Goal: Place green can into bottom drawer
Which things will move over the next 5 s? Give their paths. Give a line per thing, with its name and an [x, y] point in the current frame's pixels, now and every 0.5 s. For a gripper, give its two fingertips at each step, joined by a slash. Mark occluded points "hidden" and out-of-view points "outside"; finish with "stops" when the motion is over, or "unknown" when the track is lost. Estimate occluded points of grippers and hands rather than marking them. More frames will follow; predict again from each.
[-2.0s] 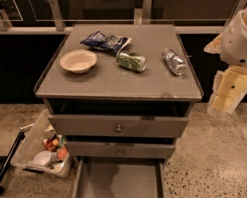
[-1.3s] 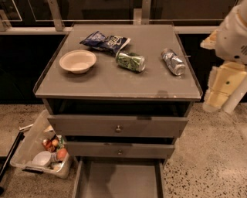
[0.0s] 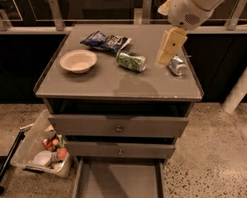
robot gripper: [159, 65]/[159, 10] [150, 62]/[151, 15] [142, 64]/[147, 26] [138, 68]/[143, 33] [134, 71]/[140, 40] [130, 74]/[138, 45] [127, 74]/[136, 47] [126, 73]/[135, 49] [127, 71]/[134, 53] [128, 68]/[134, 56] [129, 68]/[134, 56]

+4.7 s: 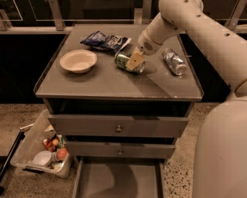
green can: [129, 63] [130, 63] [132, 62] [137, 61] [146, 66] [154, 77] [160, 95] [163, 116] [161, 125] [157, 132] [155, 137]
robot gripper: [129, 68]/[134, 56] [129, 68]/[134, 56] [132, 68]/[136, 55] [137, 67]/[141, 54] [147, 73]/[150, 57] [156, 85]/[160, 67] [161, 106]/[166, 85] [163, 128]/[168, 106] [161, 137]/[166, 115] [156, 143]/[160, 123] [154, 148]/[159, 129]

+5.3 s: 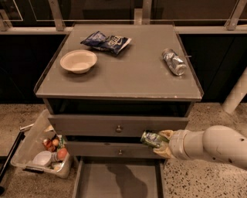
green can: [155, 140] [155, 145] [154, 145] [149, 156] [143, 166] [140, 173] [142, 172] [141, 171] [141, 171] [140, 175] [137, 178]
robot gripper: [154, 151]/[159, 133] [153, 154]/[158, 137] [152, 154]/[157, 138] [147, 165]/[151, 149] [143, 175]/[146, 159] [140, 181]/[143, 166] [142, 180]/[145, 166] [140, 179]/[144, 165] [140, 178]/[144, 165] [138, 182]/[142, 169] [136, 185]/[140, 172]

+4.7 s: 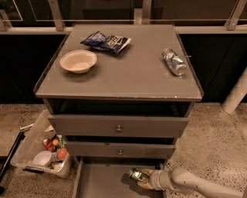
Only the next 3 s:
green can: [139, 176] [136, 179] [133, 182] [130, 185] [128, 187] [128, 188] [128, 189]
robot gripper: [138, 184]/[142, 171] [135, 186]/[139, 173] [132, 189]/[136, 176] [129, 192]/[133, 179] [128, 194]/[132, 181] [127, 196]/[131, 181] [127, 196]/[130, 182]

